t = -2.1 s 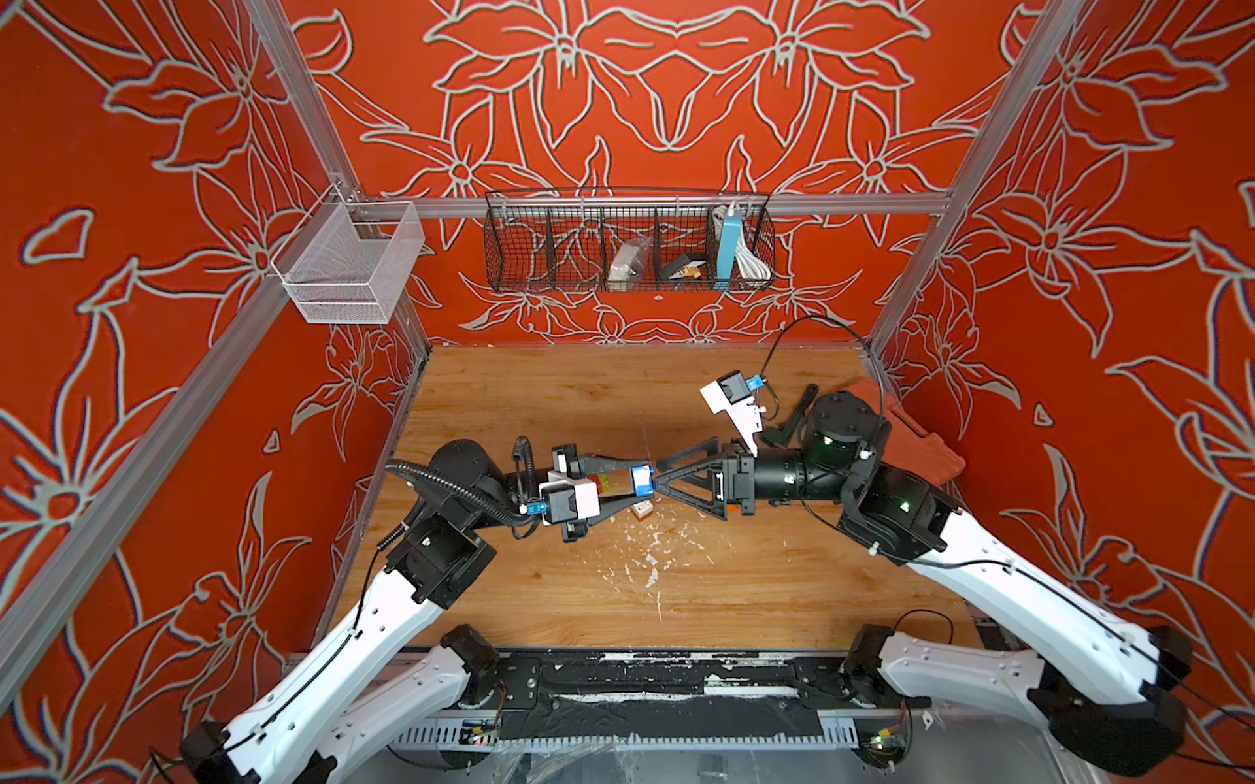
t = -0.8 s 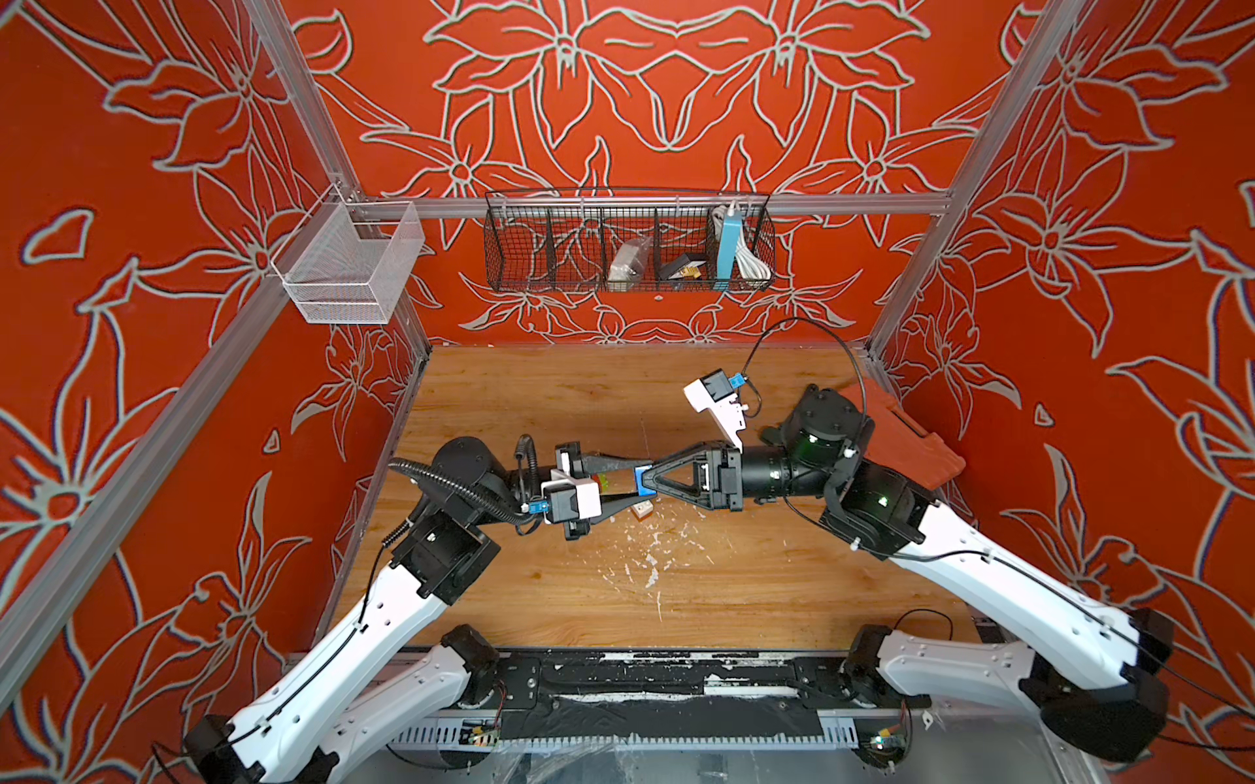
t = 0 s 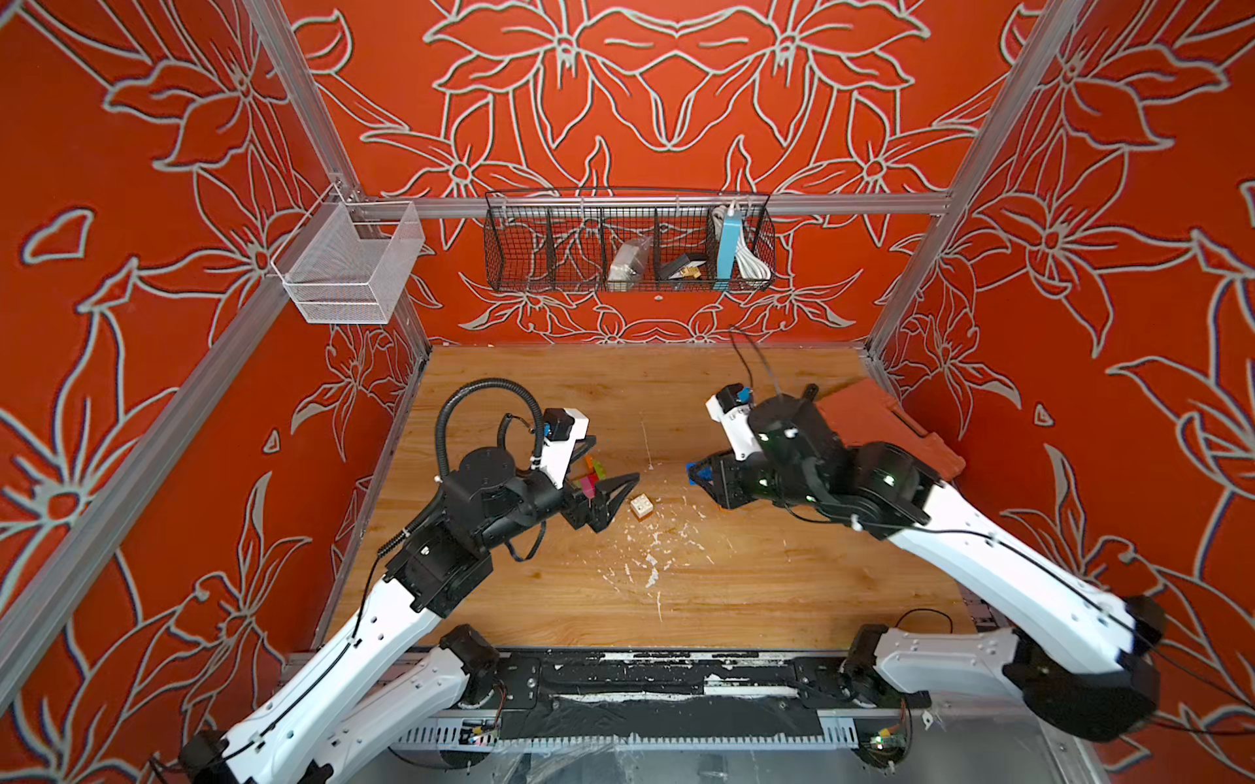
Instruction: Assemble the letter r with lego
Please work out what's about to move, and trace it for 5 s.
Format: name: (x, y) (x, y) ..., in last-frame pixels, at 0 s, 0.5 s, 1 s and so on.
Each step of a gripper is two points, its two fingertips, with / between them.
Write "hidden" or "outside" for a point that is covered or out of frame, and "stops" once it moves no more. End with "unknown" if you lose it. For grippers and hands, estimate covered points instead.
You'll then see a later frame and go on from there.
blue square lego brick: (700, 472) hidden hidden hidden (642, 504) (643, 503) (643, 502) (644, 503) (645, 505) (645, 508) hidden
robot's left gripper: (597, 441)/(637, 477) (561, 520)/(610, 517) (558, 561)/(605, 545) (552, 553)/(584, 522) stops
robot's right gripper: (691, 473)/(706, 468) (686, 507)/(701, 498) (659, 499)/(672, 490) (643, 501)/(655, 491) (635, 501)/(646, 491) (636, 501)/(648, 492) (637, 502)/(649, 493) (636, 504)/(648, 495) (637, 507)/(650, 499) stops

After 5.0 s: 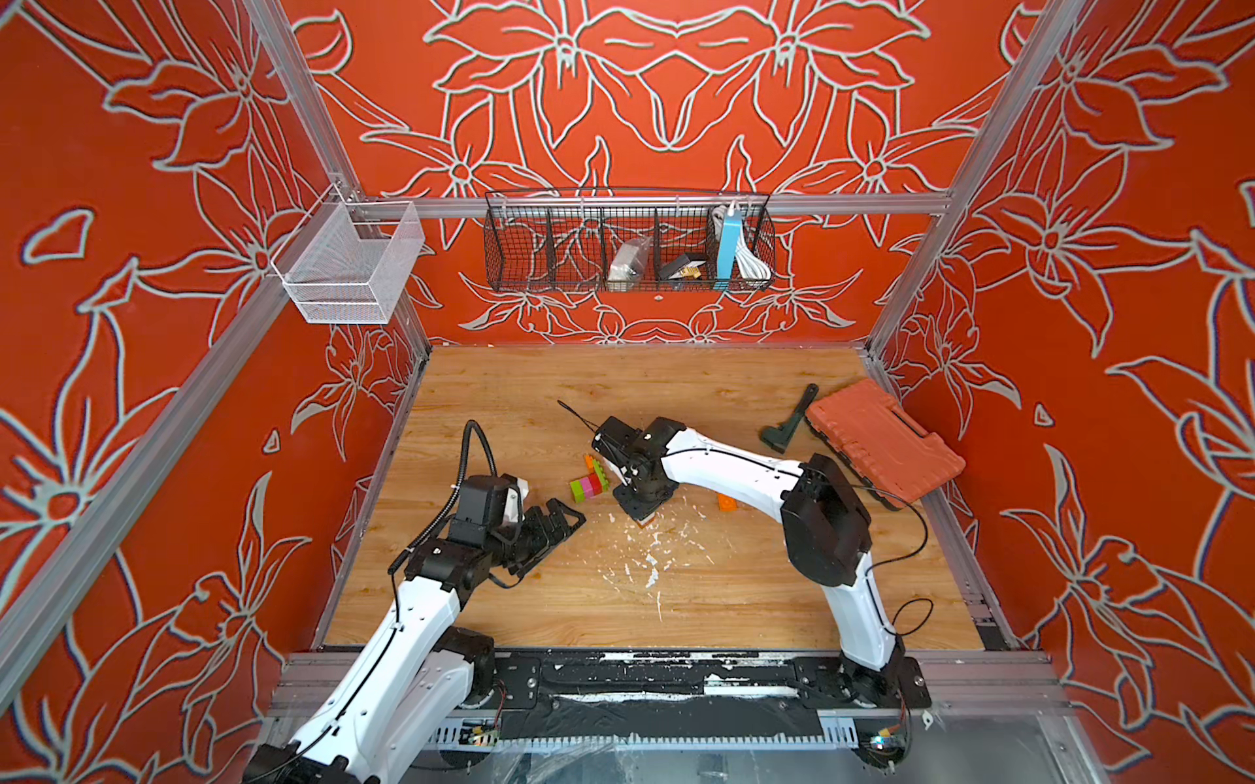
long orange lego brick: (726, 494) hidden hidden (726, 494) (718, 512) (709, 534) (700, 557) hidden (677, 553) hidden hidden
robot's left gripper: (551, 547)/(583, 519) (549, 549)/(582, 521) (543, 528)/(581, 505) (586, 520)/(632, 512) (581, 527)/(626, 518) (580, 526)/(626, 517) (578, 528)/(624, 519) (574, 534)/(619, 525) (582, 545)/(623, 542) (639, 546)/(678, 557) (669, 535)/(705, 552)
robot's right gripper: (636, 515)/(648, 506) (621, 530)/(641, 515) (635, 510)/(670, 490) (718, 493)/(751, 488) (715, 500)/(737, 497) (717, 503)/(733, 500) (690, 552)/(709, 546) (674, 563)/(702, 559) (680, 541)/(704, 539) (776, 506)/(802, 519) (787, 515)/(813, 529)

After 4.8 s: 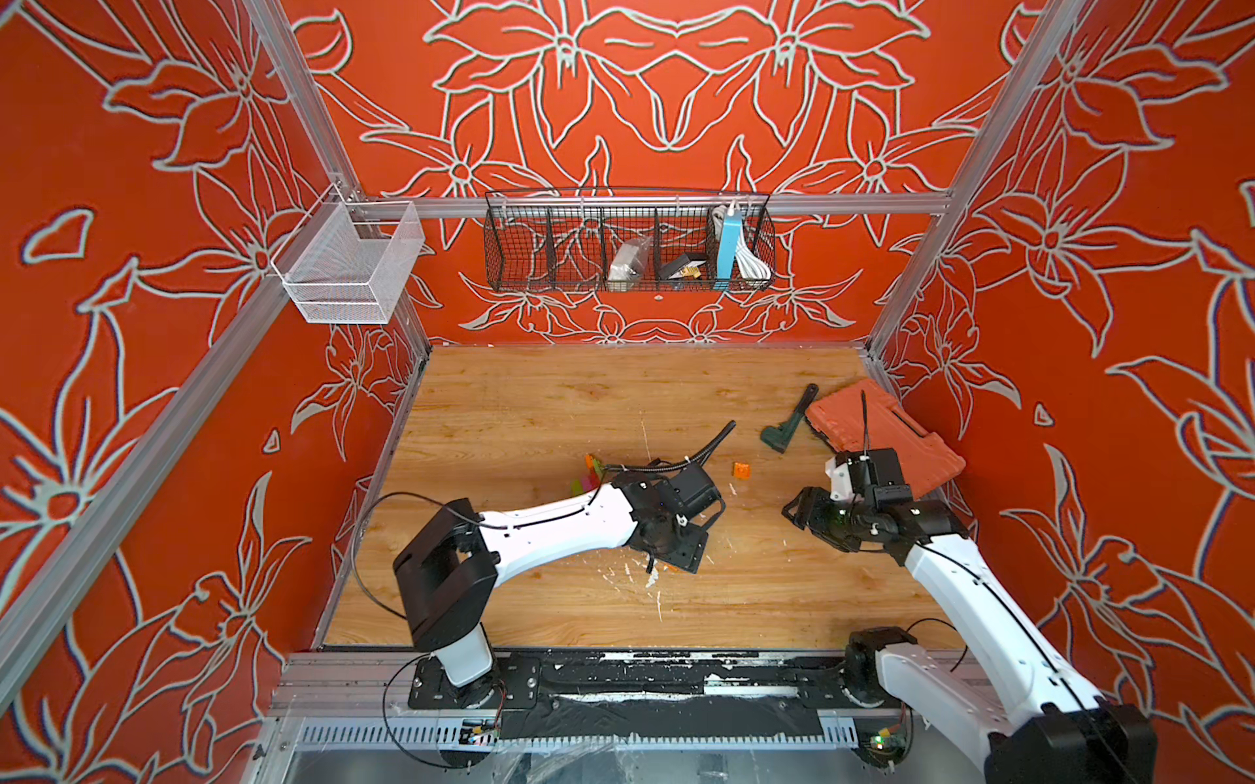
small orange lego brick: (741, 470) hidden hidden hidden hidden hidden hidden hidden (637, 453) (651, 458) (658, 447)
robot's left gripper: (659, 543)/(696, 558) (703, 505)/(741, 523) (719, 468)/(756, 480) (727, 464)/(761, 475) (731, 467)/(756, 476) (734, 467)/(748, 472) (738, 458)/(752, 463) (691, 389)/(705, 399) (638, 441)/(649, 462) (653, 444)/(661, 468) (659, 434)/(667, 460)
robot's right gripper: (784, 511)/(809, 525) (800, 516)/(827, 532) (803, 524)/(829, 542) (801, 525)/(827, 543) (801, 525)/(827, 543) (801, 525)/(827, 543) (797, 512)/(824, 530) (728, 454)/(750, 462) (675, 447)/(686, 446) (667, 455)/(663, 451) (664, 451)/(655, 450)

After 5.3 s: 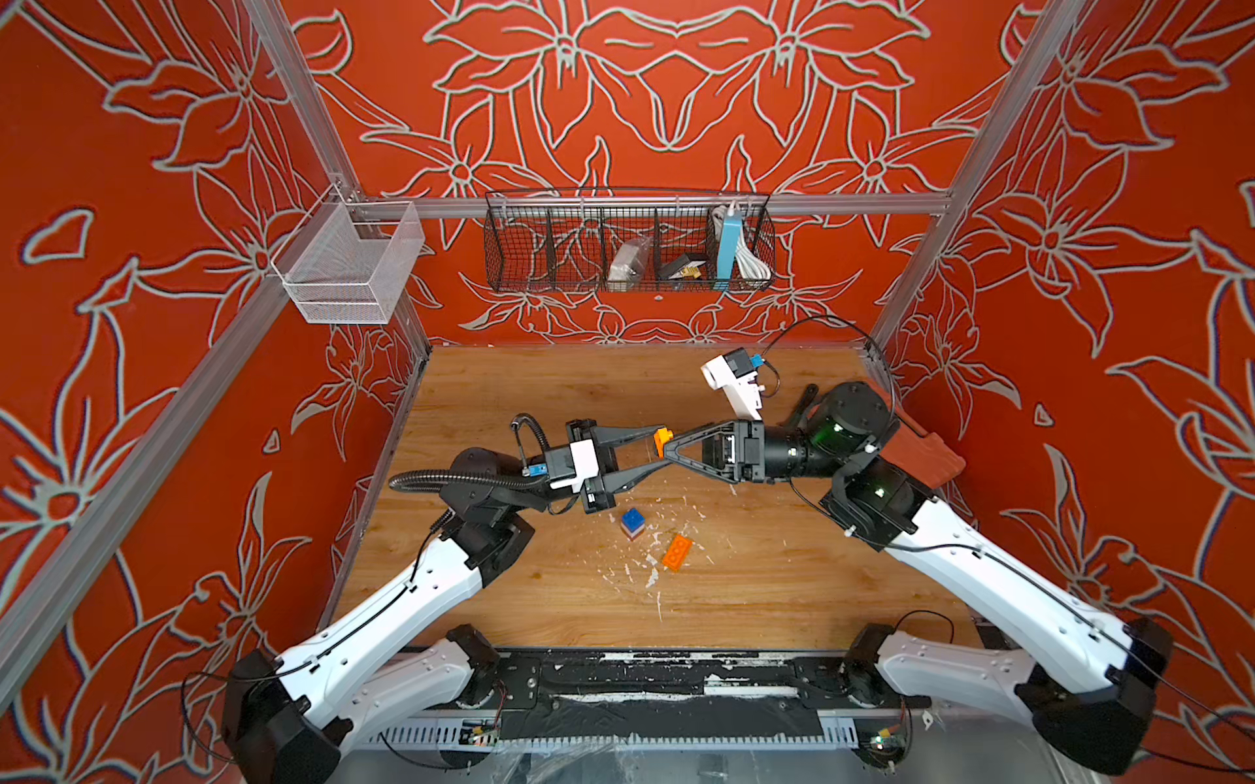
small orange lego brick: (663, 441) (664, 447) (666, 450) (667, 451) (690, 449) hidden hidden hidden (692, 502) (692, 502) hidden
robot's left gripper: (666, 432)/(672, 458) (667, 436)/(673, 462) (669, 439)/(675, 465) (670, 438)/(676, 467) (616, 430)/(649, 491) (558, 485)/(606, 502) (537, 518)/(589, 530) (532, 524)/(584, 534) (537, 531)/(591, 537) (610, 553)/(658, 574) (657, 555)/(688, 574)
robot's right gripper: (663, 450)/(654, 450) (671, 450)/(661, 449) (665, 447)/(658, 448) (664, 450)/(660, 451) (686, 455)/(698, 451) (696, 498)/(710, 491) (689, 502)/(702, 496) (686, 501)/(699, 496) (688, 503)/(711, 495) (750, 489)/(772, 495) (782, 477)/(801, 485)

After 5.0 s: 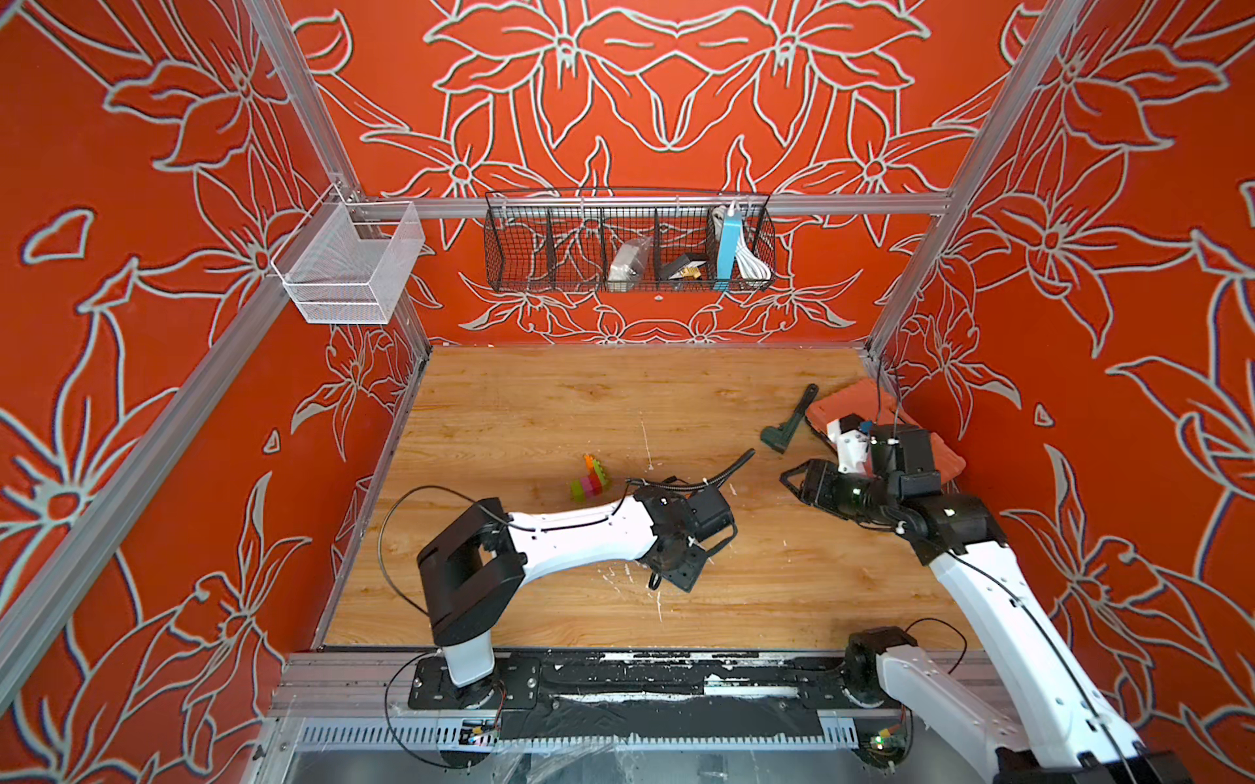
long orange lego brick: hidden (677, 553) hidden hidden hidden hidden (667, 453) (677, 459) stops
robot's left gripper: (657, 555)/(688, 574) (658, 541)/(688, 559) (663, 550)/(686, 565) (663, 552)/(685, 566) (667, 558)/(681, 566) (686, 528)/(701, 535) (667, 465)/(677, 472) (678, 474)/(683, 485) stops
robot's right gripper: (782, 477)/(801, 485) (791, 479)/(812, 487) (791, 481)/(811, 489) (790, 484)/(811, 491) (789, 486)/(810, 494) (783, 474)/(807, 481) (756, 427)/(764, 422) (722, 448)/(714, 418) (690, 473)/(682, 444) (684, 470)/(676, 445) (679, 464)/(674, 447)

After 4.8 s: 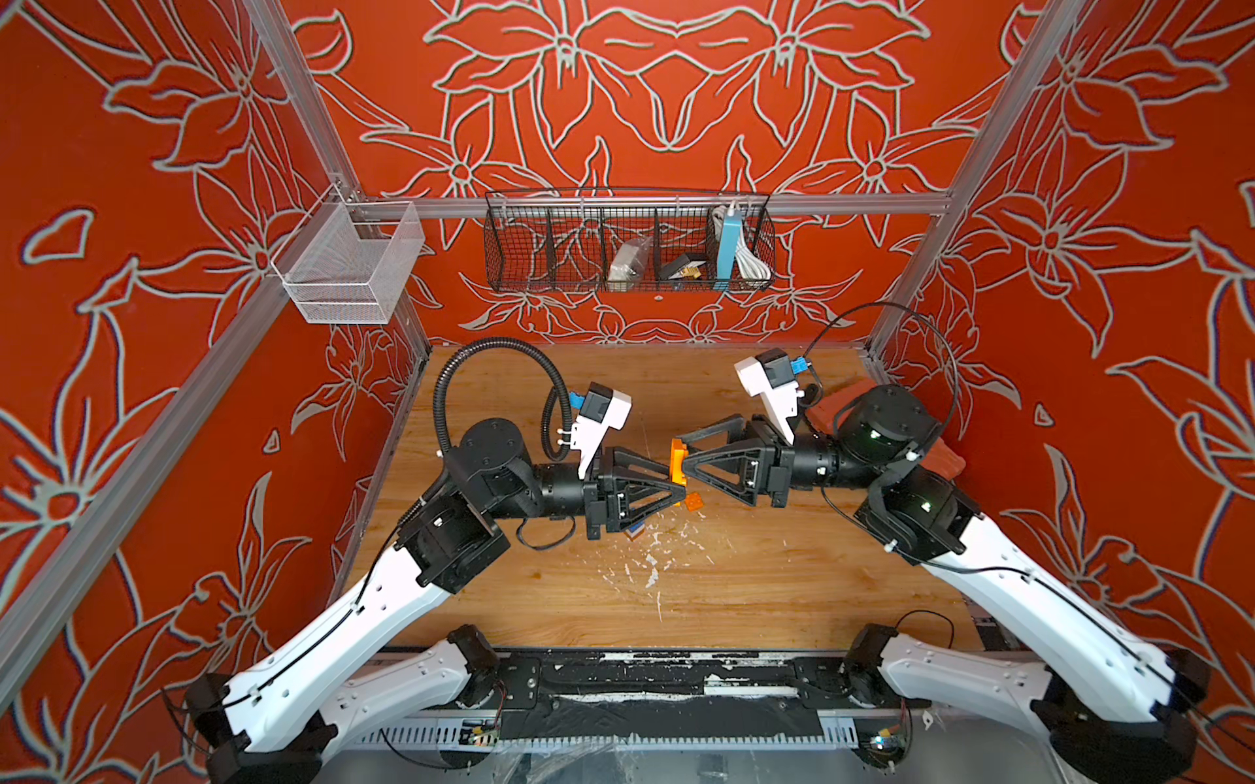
long orange lego brick: (677, 463) (677, 463) (677, 463) (691, 469) (722, 505) (729, 523) (716, 519) (704, 514) stops
robot's left gripper: (680, 480)/(683, 493) (680, 480)/(683, 493) (680, 480)/(683, 493) (663, 471)/(679, 500) (601, 508)/(636, 509) (572, 513)/(617, 504) (541, 480)/(591, 475) stops
robot's right gripper: (681, 464)/(675, 445) (676, 462)/(672, 447) (676, 458)/(672, 447) (683, 451)/(687, 441) (713, 503)/(726, 494) (716, 514)/(729, 507) (701, 506)/(715, 501) (692, 507)/(706, 504) stops

